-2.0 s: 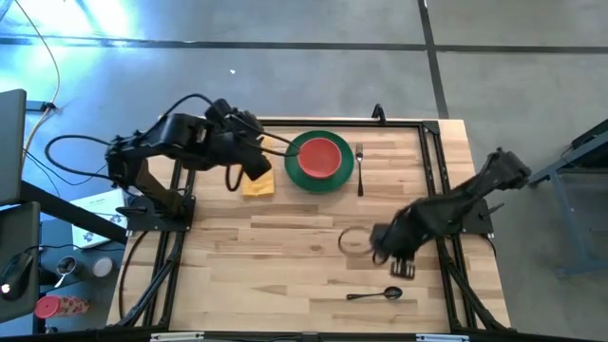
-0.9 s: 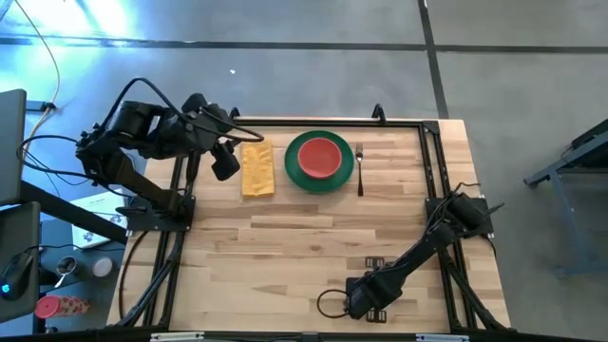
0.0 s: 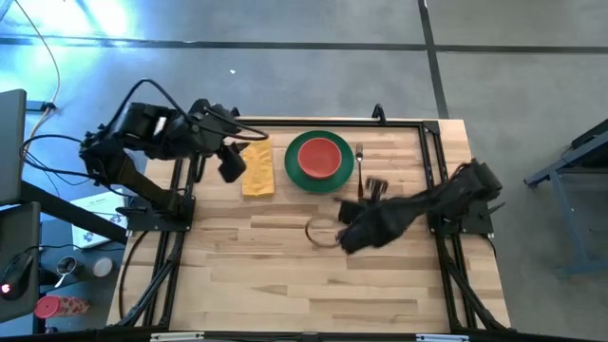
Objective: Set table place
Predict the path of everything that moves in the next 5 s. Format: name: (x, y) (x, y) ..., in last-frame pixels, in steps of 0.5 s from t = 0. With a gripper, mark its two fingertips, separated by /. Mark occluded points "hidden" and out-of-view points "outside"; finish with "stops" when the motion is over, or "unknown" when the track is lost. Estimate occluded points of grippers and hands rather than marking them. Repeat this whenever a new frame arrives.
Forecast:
black spoon: hidden (350, 154) (340, 164) (338, 168) (334, 164) (331, 165) (330, 167) (324, 176) (307, 190) (288, 203) (287, 205)
robot's left gripper: (241, 133)/(248, 145) (313, 156)/(320, 167) (328, 151)/(333, 160) (329, 156)/(333, 166) (327, 147)/(332, 158) (328, 160)/(332, 172) (326, 158)/(331, 170) (321, 166)/(326, 176) (286, 192)/(286, 203) (281, 197)/(279, 207) (282, 202)/(280, 211)
robot's right gripper: (360, 206)/(360, 205) (356, 154)/(356, 154) (341, 162)/(341, 162) (341, 153)/(341, 153) (337, 160)/(337, 160) (338, 160)/(338, 160) (341, 159)/(341, 159) (347, 160)/(347, 160) (365, 167)/(365, 167) (386, 169)/(386, 169) (389, 174)/(389, 174)

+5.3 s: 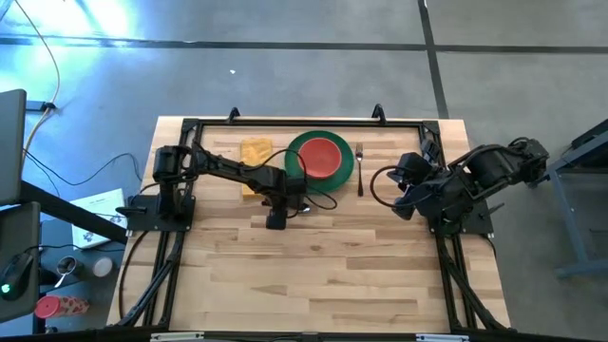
black spoon: (287, 206) (287, 201) (293, 170) (298, 150) (305, 159) (308, 161) stops
robot's left gripper: (282, 204)/(280, 213) (280, 204)/(280, 205) (283, 147)/(283, 147) (293, 148)/(293, 148) (301, 158)/(301, 158) (305, 158)/(305, 158) (308, 156)/(308, 160) (319, 155)/(319, 156) (272, 169)/(272, 169) (252, 196)/(252, 196) (241, 200)/(241, 200)
robot's right gripper: (389, 174)/(389, 174) (388, 172)/(388, 172) (388, 171)/(388, 171) (389, 169)/(389, 169) (389, 169)/(389, 169) (388, 169)/(388, 169) (388, 170)/(388, 170) (396, 161)/(396, 161) (393, 190)/(393, 190) (392, 185)/(392, 185) (383, 186)/(383, 186)

